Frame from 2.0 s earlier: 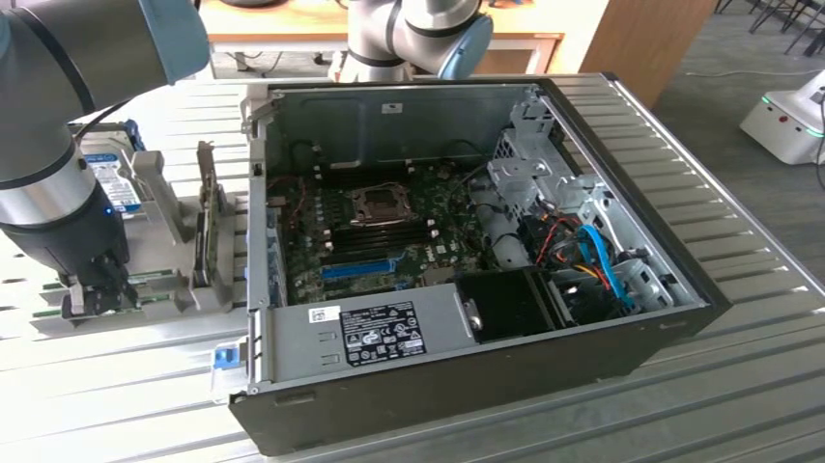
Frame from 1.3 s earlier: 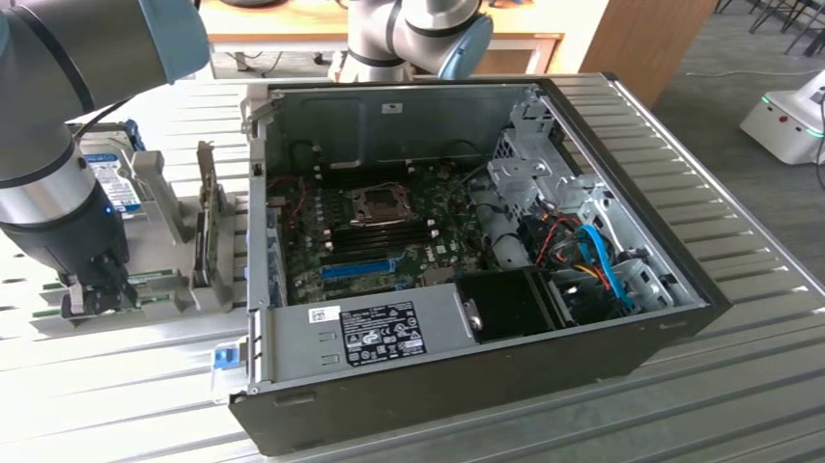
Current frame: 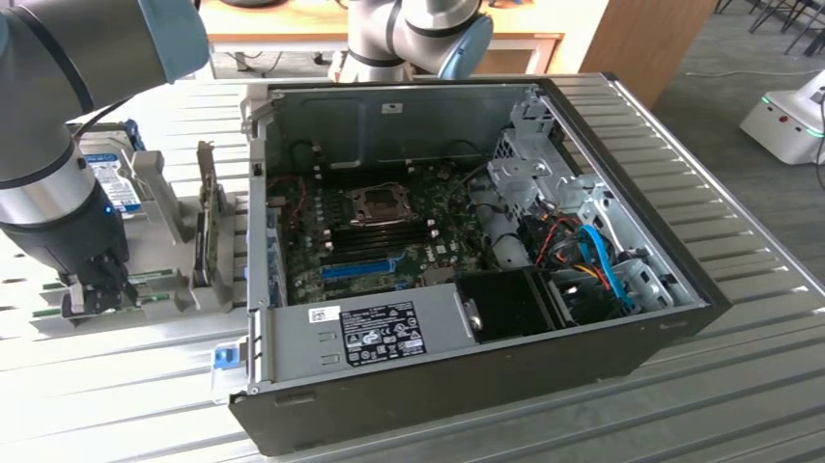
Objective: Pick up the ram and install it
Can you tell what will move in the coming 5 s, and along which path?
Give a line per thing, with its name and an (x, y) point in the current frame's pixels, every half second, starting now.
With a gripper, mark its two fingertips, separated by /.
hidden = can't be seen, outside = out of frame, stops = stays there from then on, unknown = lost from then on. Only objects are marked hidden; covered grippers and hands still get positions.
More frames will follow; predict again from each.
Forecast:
green RAM stick: (102, 309) (102, 308) (101, 307) (99, 305) (98, 303) (97, 301) (96, 300) (95, 298) (93, 295) (91, 293) (89, 289)
black robot gripper: (122, 306)/(122, 301) (122, 305)/(122, 300) (121, 304)/(121, 298) (120, 302)/(120, 297) (119, 300)/(119, 295) (117, 298)/(117, 293) (117, 297)/(117, 292) (116, 295)/(116, 290) (114, 293)/(114, 288) (112, 290)/(112, 285) (109, 287)/(109, 282)

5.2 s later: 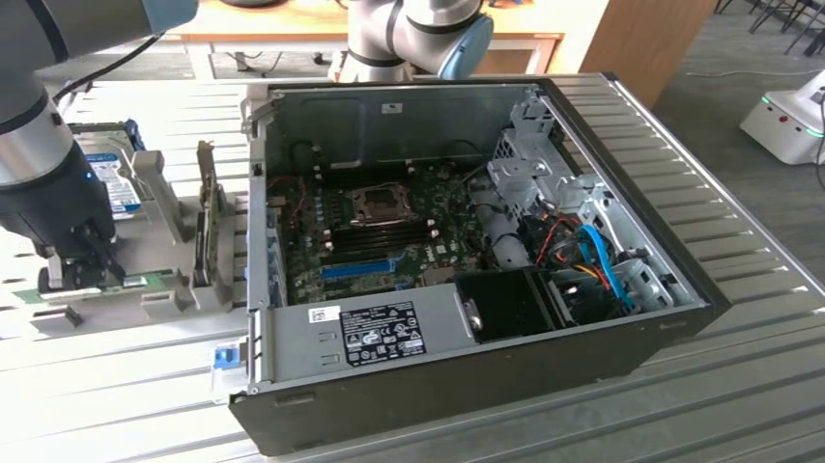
green RAM stick: (88, 288) (84, 284) (81, 280) (78, 276) (75, 272) (71, 267) (67, 262) (63, 256) (59, 251) (55, 244) (51, 238)
black robot gripper: (108, 286)/(108, 280) (105, 282)/(105, 276) (103, 278)/(103, 273) (100, 274)/(100, 269) (97, 269)/(97, 264) (93, 263)/(93, 258) (89, 258)/(89, 252) (84, 252)/(85, 246) (80, 246)/(81, 240) (76, 239)/(77, 234) (72, 233)/(73, 228)

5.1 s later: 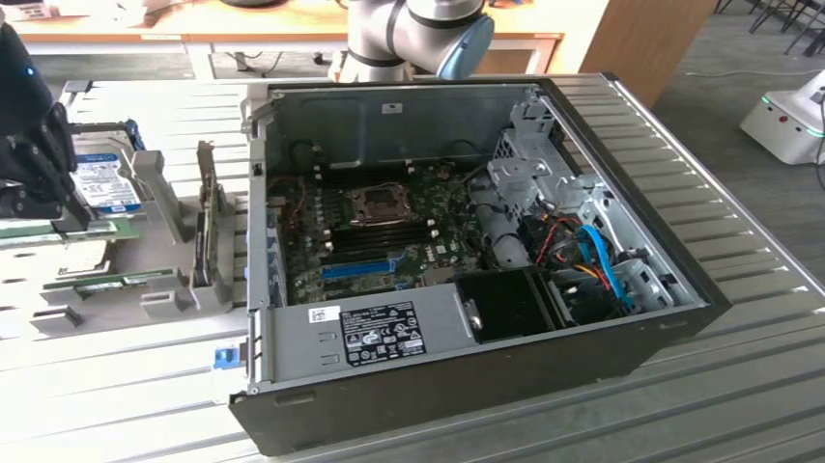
green RAM stick: (50, 237) (45, 230) (40, 224) (35, 217) (31, 211) (26, 206) (23, 202) (21, 199) (20, 198) (23, 198) (28, 197)
black robot gripper: (71, 231)/(72, 226) (66, 225)/(67, 220) (61, 218)/(62, 213) (56, 211)/(57, 206) (51, 205)/(52, 200) (47, 200)/(48, 195) (43, 195)/(45, 190) (42, 193)/(43, 188) (42, 192)/(43, 186) (46, 192)/(47, 186) (52, 191)/(53, 186)

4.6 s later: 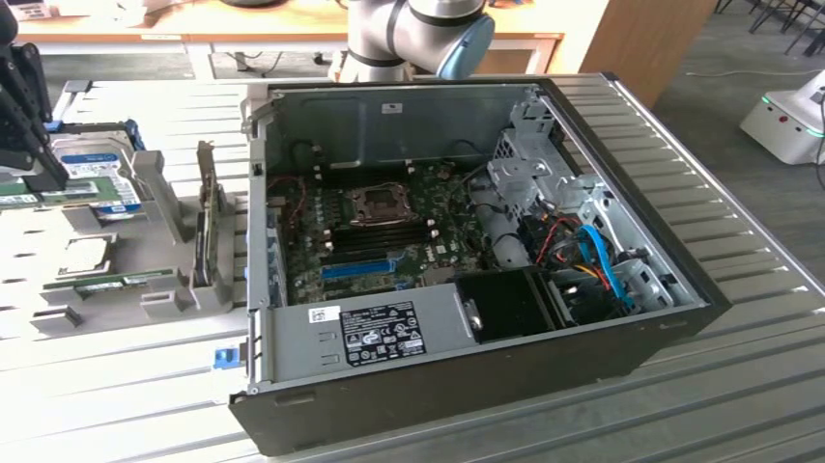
green RAM stick: (23, 198) (30, 197) (37, 197) (45, 196) (53, 195) (61, 194) (70, 193) (80, 192) (89, 191) (99, 191) (110, 189)
black robot gripper: (46, 192)/(48, 186) (53, 191)/(54, 186) (60, 190)/(61, 185) (69, 190)/(70, 184) (77, 189)/(78, 184) (86, 188)/(87, 183) (97, 188)/(98, 183) (107, 187)/(109, 182) (118, 186)/(119, 181) (128, 184)/(129, 179) (139, 183)/(141, 178)

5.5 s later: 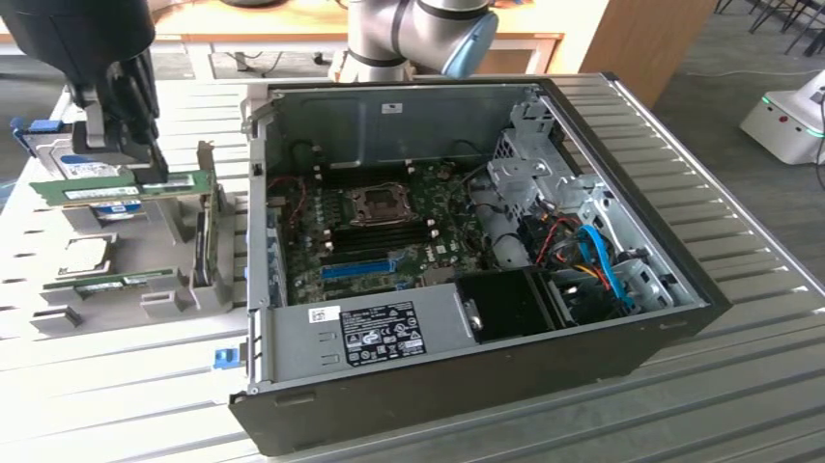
green RAM stick: (121, 188) (133, 187) (147, 186) (159, 186) (172, 184) (186, 182) (200, 182) (215, 181) (229, 179) (242, 178) (256, 177)
black robot gripper: (151, 183)/(152, 177) (163, 182)/(164, 177) (176, 181)/(178, 176) (189, 179)/(190, 174) (202, 178)/(203, 173) (217, 177)/(218, 172) (230, 177)/(232, 171) (244, 176)/(245, 170) (257, 174)/(259, 169) (271, 173)/(272, 168) (284, 172)/(285, 167)

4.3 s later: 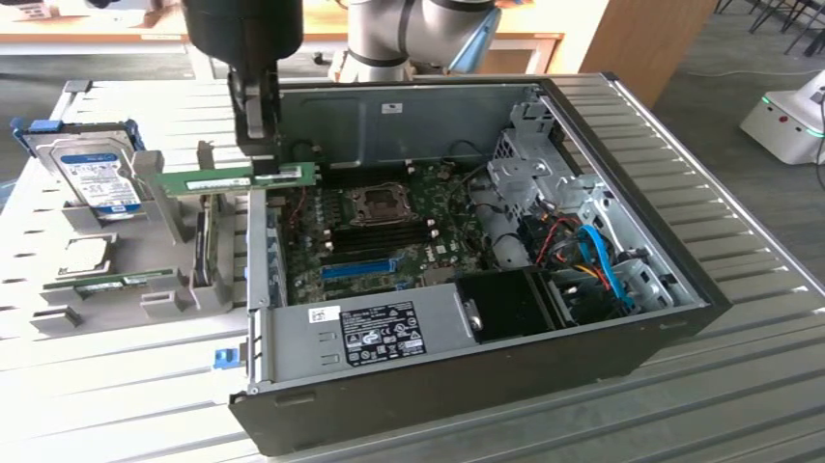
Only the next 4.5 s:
green RAM stick: (237, 179) (250, 178) (264, 177) (277, 176) (290, 175) (301, 174) (313, 173) (325, 172) (336, 172) (347, 171)
black robot gripper: (266, 174)/(267, 168) (279, 173)/(280, 167) (292, 172)/(293, 166) (305, 171)/(305, 165) (318, 170)/(318, 165) (330, 169)/(330, 164) (342, 168)/(342, 163) (354, 167)/(354, 162) (365, 167)/(365, 161) (376, 165)/(376, 160)

